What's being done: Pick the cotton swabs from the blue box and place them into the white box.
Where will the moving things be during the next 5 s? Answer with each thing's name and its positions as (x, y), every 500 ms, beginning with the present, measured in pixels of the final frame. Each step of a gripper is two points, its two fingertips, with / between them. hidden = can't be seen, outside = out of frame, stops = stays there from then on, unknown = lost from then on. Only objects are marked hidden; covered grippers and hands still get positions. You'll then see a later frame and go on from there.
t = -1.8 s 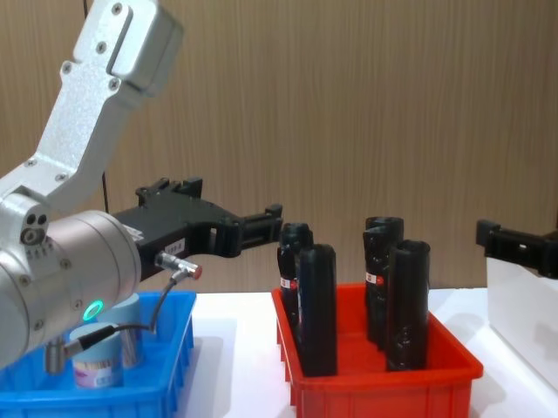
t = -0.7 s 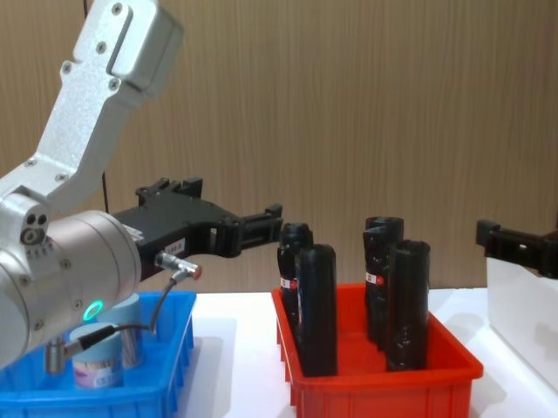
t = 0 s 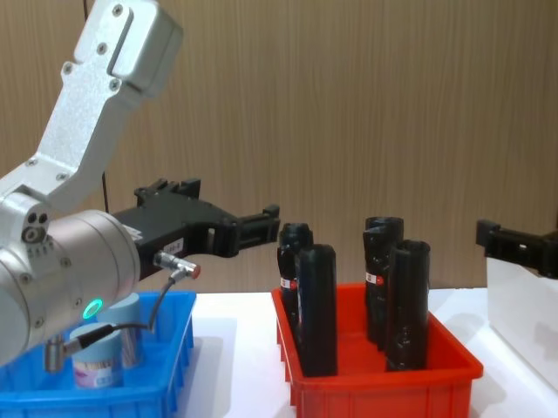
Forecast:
clear swab jar with blue lid: (97, 356) (97, 356) (97, 356) (97, 356) (97, 356) (97, 356) (97, 352) (99, 340) (106, 297) (149, 227) (214, 193)
left gripper: (275, 224)/(195, 190) (235, 241)/(156, 218) (196, 257)/(117, 246) (158, 277)/(81, 276) (138, 300)/(60, 302) (135, 314)/(59, 315) (138, 316)/(71, 315) (136, 306)/(82, 304) (141, 266)/(95, 263) (183, 195)/(138, 192) (248, 144)/(204, 144)

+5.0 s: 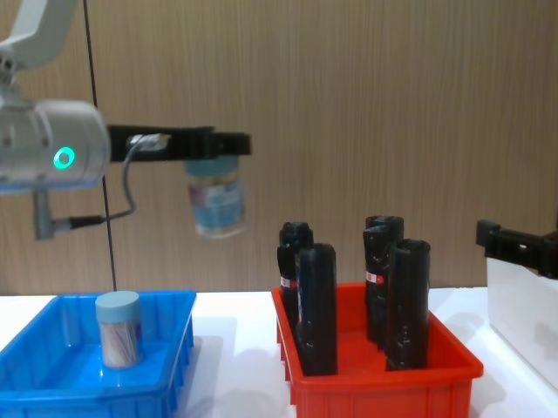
clear swab jar with blue lid: (214, 193) (284, 172) (301, 168) (318, 164) (329, 161) stops
left gripper: (248, 144)/(204, 144) (318, 121)/(274, 124) (337, 118)/(292, 121) (355, 114)/(311, 118) (367, 112)/(322, 117) stops
right gripper: (480, 233)/(556, 218) (480, 233)/(556, 218) (474, 237)/(551, 219) (468, 240)/(544, 221) (455, 239)/(529, 220) (429, 224)/(500, 209) (402, 205)/(470, 195) (374, 197)/(439, 189) (345, 189)/(407, 183) (328, 184)/(383, 178) (318, 179)/(362, 175)

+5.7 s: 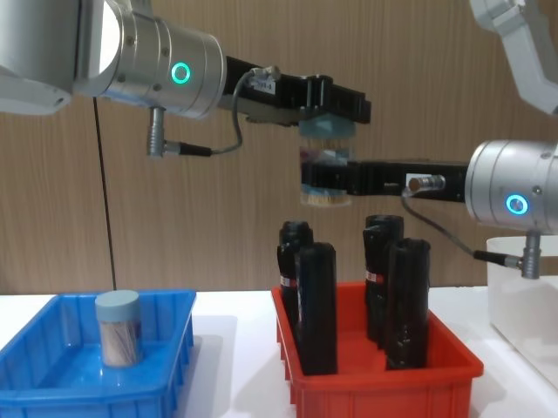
clear swab jar with blue lid: (327, 160) (323, 158) (325, 158) (357, 165) (430, 167) (510, 169) hidden hidden hidden hidden hidden
left gripper: (367, 112)/(323, 117) (376, 110)/(310, 119) stops
right gripper: (304, 173)/(334, 171) (300, 170)/(330, 168) (302, 170)/(332, 167) (334, 181)/(364, 177) (406, 183)/(438, 179) (485, 186)/(520, 182) outside outside outside outside outside

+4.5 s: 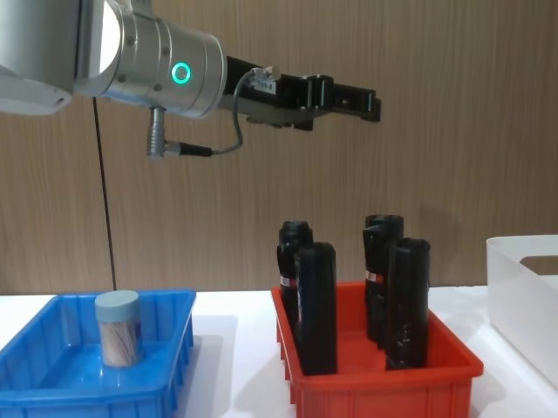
left gripper: (378, 110)/(308, 119) (378, 110)/(308, 119) (378, 110)/(308, 119) (351, 142)/(279, 143) (326, 171)/(252, 164) (306, 193)/(229, 174) (286, 214)/(207, 185) (278, 223)/(197, 189) stops
right gripper: outside outside outside outside (535, 212)/(556, 202) (512, 220)/(556, 208) (490, 229)/(556, 215) (480, 233)/(556, 218) (481, 236)/(556, 220) (468, 246)/(539, 229) (447, 260)/(510, 241)

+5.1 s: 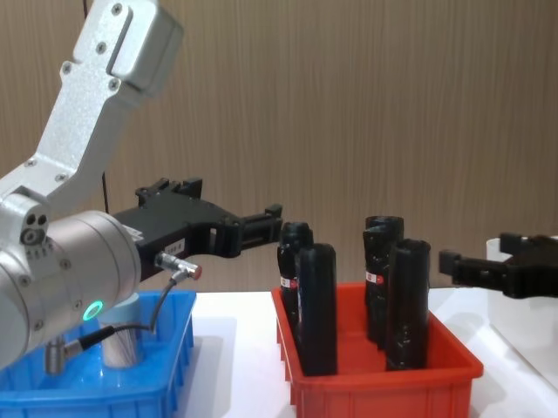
black garbage bag roll: (407, 307) (407, 307) (407, 307) (407, 307) (407, 307) (407, 305) (413, 287) (453, 226) (492, 166) hidden hidden
right gripper: (443, 263)/(504, 244) (423, 267)/(481, 248) (403, 271)/(457, 253) (384, 275)/(434, 257) (382, 278)/(426, 261) (385, 275)/(416, 263) (393, 253)/(424, 243) (438, 189)/(467, 182) (482, 125)/(511, 120) outside outside

